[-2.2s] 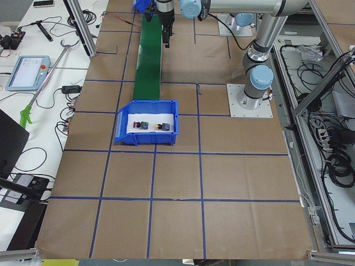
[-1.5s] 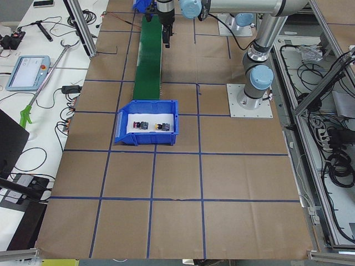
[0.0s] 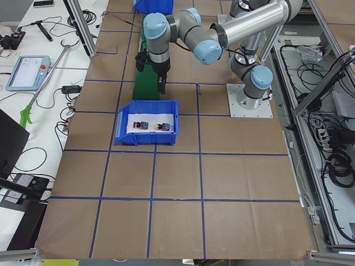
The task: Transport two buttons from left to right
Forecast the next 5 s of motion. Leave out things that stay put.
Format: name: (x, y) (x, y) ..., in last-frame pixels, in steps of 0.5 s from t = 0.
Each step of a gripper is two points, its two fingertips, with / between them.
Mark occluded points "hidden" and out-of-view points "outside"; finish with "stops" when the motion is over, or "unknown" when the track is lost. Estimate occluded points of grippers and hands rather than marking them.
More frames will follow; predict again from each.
yellow-capped push button: (163, 127) (163, 127) (163, 127) (163, 127) (163, 127) (162, 127) (162, 126) (161, 124) (159, 119) (150, 105) (141, 89)
robot's left gripper: (163, 101)/(165, 85) (161, 116)/(163, 100) (161, 124)/(163, 110) (162, 128)/(163, 114) (162, 130)/(163, 116) (162, 131)/(163, 118) (162, 131)/(163, 121) (161, 129)/(161, 122) (158, 121)/(159, 115) (151, 113)/(152, 106) (140, 88)/(141, 82)

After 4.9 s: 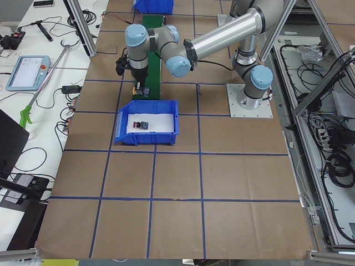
yellow-capped push button: (141, 91) (141, 82) (142, 72) (145, 74) (147, 76) (148, 76) (148, 73) (149, 71) (149, 68) (149, 65) (149, 62)
robot's left gripper: (141, 94)/(142, 88) (141, 77)/(142, 71) (146, 75)/(147, 70) (148, 79)/(149, 75) (148, 81)/(149, 75) (145, 77)/(148, 66) (151, 63)/(153, 52) (149, 72)/(151, 59) (148, 99)/(152, 85) (145, 117)/(148, 103) (142, 124)/(145, 110)

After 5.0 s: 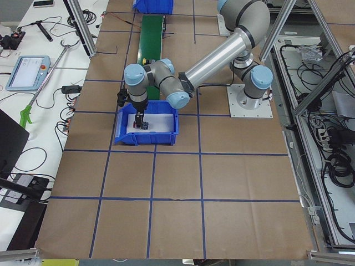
yellow-capped push button: (149, 62) (149, 60) (150, 58) (150, 56) hidden hidden (150, 48) (150, 47) hidden hidden hidden
red-capped push button: (141, 125) (141, 126) (141, 126) (141, 124) (142, 112) (144, 100) (142, 91) (141, 74) (145, 67) (145, 73) (145, 80)
robot's left gripper: (141, 124)/(145, 110) (139, 131)/(142, 117) (139, 132)/(142, 119) (139, 130)/(140, 123) (137, 121)/(139, 115) (143, 104)/(144, 97) (141, 88)/(142, 82) (141, 76)/(142, 70) (144, 70)/(146, 64) (146, 77)/(148, 71) (145, 83)/(146, 78)

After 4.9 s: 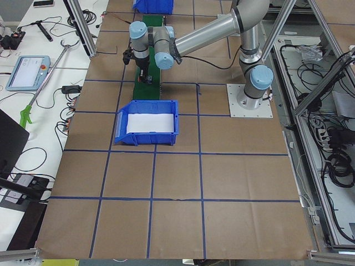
red-capped push button: (145, 79) (146, 81) (146, 81) (147, 80) (147, 78) (147, 76) (147, 74) (147, 72) (147, 70) (148, 67) (148, 65)
robot's left gripper: (145, 82)/(146, 77) (146, 84)/(147, 79) (146, 85)/(147, 80) (144, 85)/(146, 74) (148, 74)/(150, 62) (164, 56)/(166, 44) (171, 52)/(173, 41) (170, 51)/(171, 39) stops
robot's right gripper: outside outside outside (155, 6)/outside (150, 10)/(151, 2) (150, 16)/(152, 9) (149, 24)/(152, 17) (151, 29)/(154, 23) (152, 31)/(154, 25) (153, 20)/(154, 16) outside

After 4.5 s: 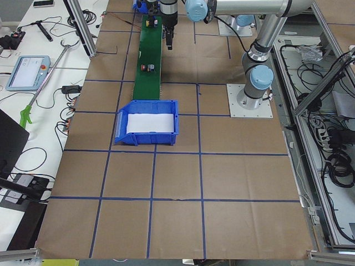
red-capped push button: (148, 68) (148, 65) (148, 63) (148, 61) (148, 59) (149, 57) (149, 55) (149, 52) (149, 50) (149, 48) (149, 46)
robot's right gripper: (153, 21)/(154, 18) outside outside outside outside (164, 2)/outside (163, 2)/outside outside outside outside outside

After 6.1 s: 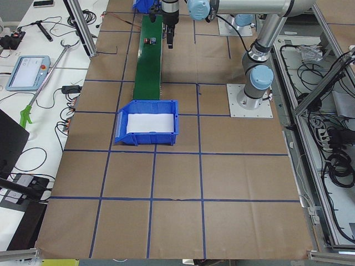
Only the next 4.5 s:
red-capped push button: (150, 41) (150, 39) (150, 37) (150, 34) (151, 32) (151, 30) (151, 28) (151, 26) hidden hidden
robot's right gripper: outside (160, 0)/outside (157, 7)/outside (154, 14)/(155, 8) (151, 21)/(153, 15) (150, 26)/(151, 20) (151, 30)/(153, 24) (152, 30)/(153, 24) (152, 20)/(152, 16) outside

